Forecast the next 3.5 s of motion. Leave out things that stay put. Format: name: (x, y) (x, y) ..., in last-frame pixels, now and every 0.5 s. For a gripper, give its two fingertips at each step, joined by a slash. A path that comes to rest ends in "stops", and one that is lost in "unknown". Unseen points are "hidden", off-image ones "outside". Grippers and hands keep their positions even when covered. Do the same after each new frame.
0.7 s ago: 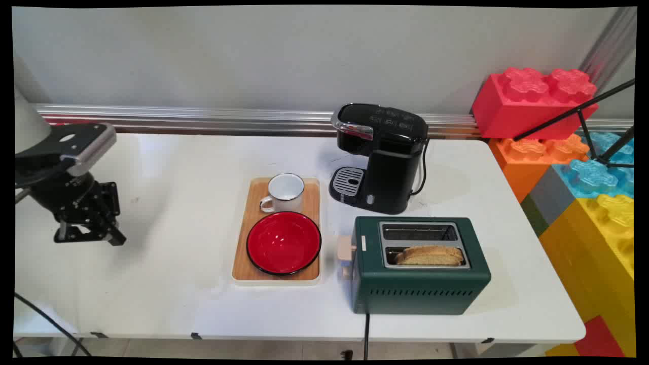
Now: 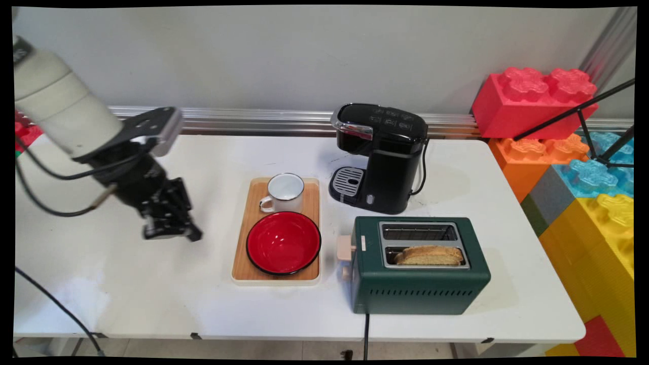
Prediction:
black robot gripper: (195, 240)/(200, 236) (249, 237)/(253, 233) (298, 234)/(303, 230) (319, 238)/(323, 234) (329, 244)/(333, 240) (335, 249)/(339, 245) (338, 254)/(342, 250) (339, 260)/(342, 255)

